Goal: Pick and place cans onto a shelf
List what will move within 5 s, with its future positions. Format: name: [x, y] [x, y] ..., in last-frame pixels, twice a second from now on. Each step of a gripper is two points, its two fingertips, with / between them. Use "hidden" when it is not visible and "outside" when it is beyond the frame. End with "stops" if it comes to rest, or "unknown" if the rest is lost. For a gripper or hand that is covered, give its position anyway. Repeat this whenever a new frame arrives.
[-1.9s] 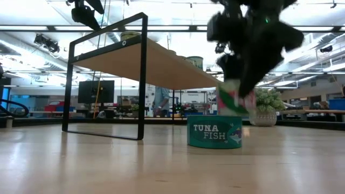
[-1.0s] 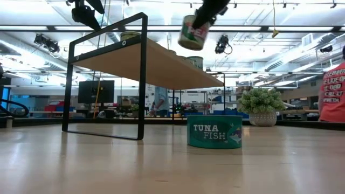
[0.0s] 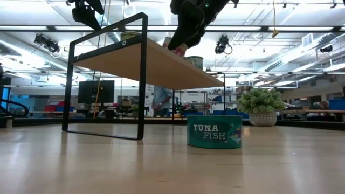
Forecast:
green and pink peas can: [174, 51] [180, 55] [180, 58] [181, 60] [178, 60] [173, 61] stops
robot's left gripper: [102, 32]/[104, 15] [102, 32]/[104, 15] [102, 32]/[104, 15] [101, 32]/[104, 15] [101, 32]/[104, 15] [101, 32]/[103, 14] [99, 32]/[100, 13] [103, 4]/outside outside [91, 4]/outside [92, 16]/outside
robot's right gripper: [168, 48]/[171, 54] [175, 53]/[177, 59] [176, 55]/[178, 61] [187, 40]/[187, 46] [194, 64]/[200, 63] [188, 62]/[198, 62] [196, 24]/[197, 37] [198, 13]/[197, 35] [187, 37]/[192, 60] [201, 81]/[198, 96] [207, 104]/[195, 110]

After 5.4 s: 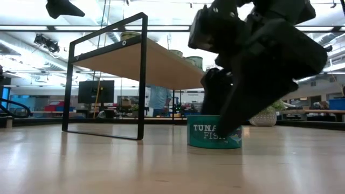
teal tuna fish can: [215, 131] [212, 101] [200, 82] [184, 66] [169, 51] [165, 50] [163, 52] [163, 52] [163, 52] hidden hidden
robot's left gripper: [86, 16]/outside [85, 16]/outside [85, 16]/outside [85, 16]/outside [85, 16]/outside [85, 16]/outside [84, 18]/outside [77, 23]/[72, 2] [74, 28]/[70, 10] [79, 23]/[75, 5] [70, 31]/[67, 12]
robot's right gripper: [216, 132]/[199, 128] [218, 122]/[206, 122] [205, 37]/[199, 49] [175, 34]/[175, 40] [166, 47]/[166, 53] [162, 51]/[164, 57] [165, 43]/[168, 46] [164, 33]/[169, 41] [172, 57]/[178, 56] [167, 53]/[176, 51] [161, 45]/[170, 49]

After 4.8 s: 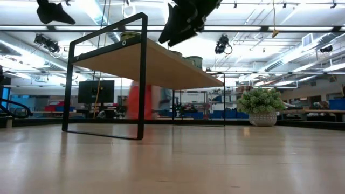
robot's left gripper: [76, 23]/[72, 1] [70, 33]/[68, 16] [72, 31]/[69, 13] [78, 26]/[75, 7] [83, 47]/[81, 34] [104, 71]/[110, 68] [123, 71]/[128, 64] [134, 69]/[139, 60] [128, 62]/[133, 55] [118, 40]/[120, 26] [104, 34]/[104, 21]
robot's right gripper: [160, 43]/[170, 46] [163, 44]/[172, 49] [168, 48]/[176, 49] [167, 54]/[177, 51] [174, 18]/[184, 22] [172, 11]/[183, 17] [172, 8]/[183, 15] [172, 5]/[185, 13] [181, 2]/[195, 14] [199, 2]/[210, 22] [224, 15]/[233, 38]

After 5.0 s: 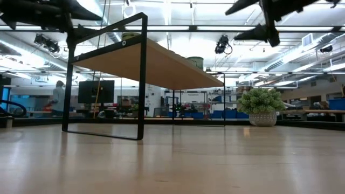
robot's left gripper: [104, 34]/[104, 21] [95, 28]/[93, 19] [96, 35]/[95, 31] [97, 47]/[93, 27] [95, 46]/[94, 35] [94, 58]/[95, 52] [94, 61]/[95, 50] stops
robot's right gripper: [224, 15]/[233, 38] [238, 22]/[244, 47] [249, 48]/[253, 65] [253, 48]/[256, 62] [257, 56]/[261, 68] [262, 68]/[264, 72] stops

